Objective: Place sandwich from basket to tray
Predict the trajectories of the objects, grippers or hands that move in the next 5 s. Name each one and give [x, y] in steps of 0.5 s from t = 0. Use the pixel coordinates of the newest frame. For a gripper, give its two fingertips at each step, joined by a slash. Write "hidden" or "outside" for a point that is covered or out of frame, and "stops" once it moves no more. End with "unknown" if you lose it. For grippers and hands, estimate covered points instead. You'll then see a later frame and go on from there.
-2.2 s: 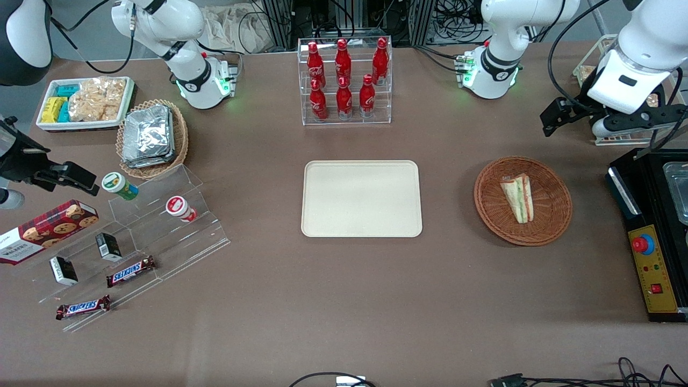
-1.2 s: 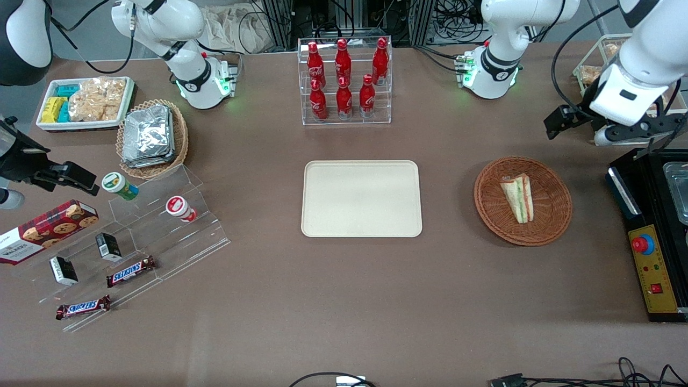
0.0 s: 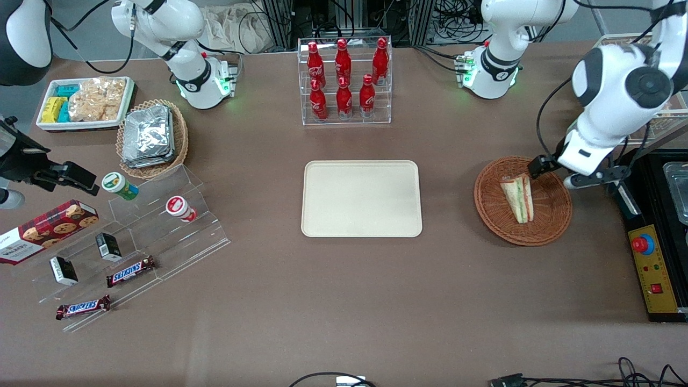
triangular sandwich: [518, 198] [518, 198] [518, 198] [518, 198] [517, 199] [517, 199] [536, 179] [561, 154] [584, 133] [560, 129] [473, 132]
gripper: [535, 175]/[568, 168] [514, 194]/[544, 189] [503, 198]/[530, 194] [504, 198]/[528, 195] [511, 198]/[522, 197] [513, 198]/[519, 197] [516, 195]/[522, 195] [544, 163]/[552, 162] [583, 123]/[592, 123] [570, 126]/[580, 126] [460, 123]/[469, 122]

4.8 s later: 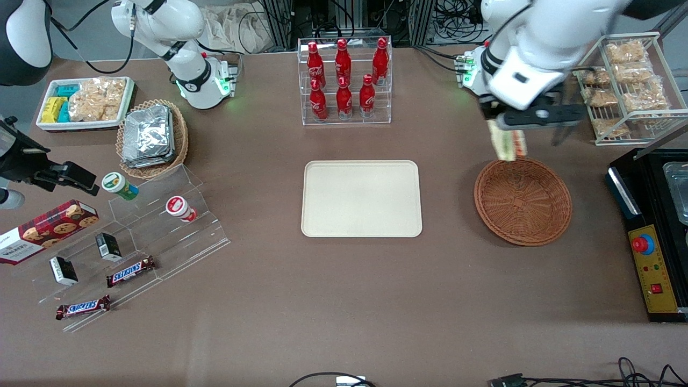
triangular sandwich: [507, 132] [443, 134] [424, 152] [407, 185] [397, 198] stops
gripper: [497, 124]/[507, 123] [428, 123]/[437, 122] [408, 137]/[416, 137] [401, 179]/[408, 179] [397, 197]/[403, 198] [393, 196]/[399, 197] [390, 196]/[403, 197] [383, 194]/[411, 197] [383, 194]/[411, 198] [394, 183]/[428, 183] [481, 150]/[524, 147]

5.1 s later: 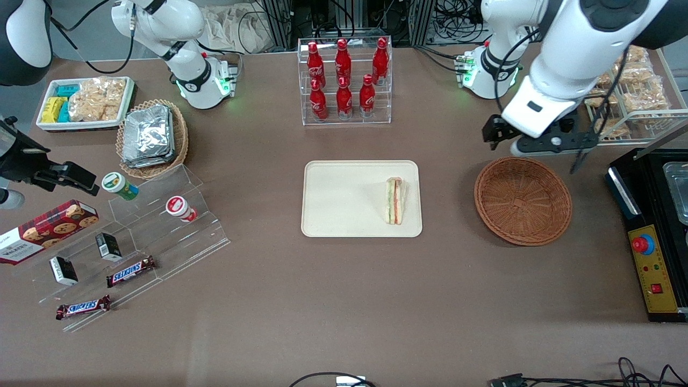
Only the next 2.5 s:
gripper: [495, 147]/[539, 143] [551, 139]/[594, 138] [567, 138]/[610, 138] [569, 138]/[613, 138] [568, 138]/[611, 136] [560, 138]/[604, 136]

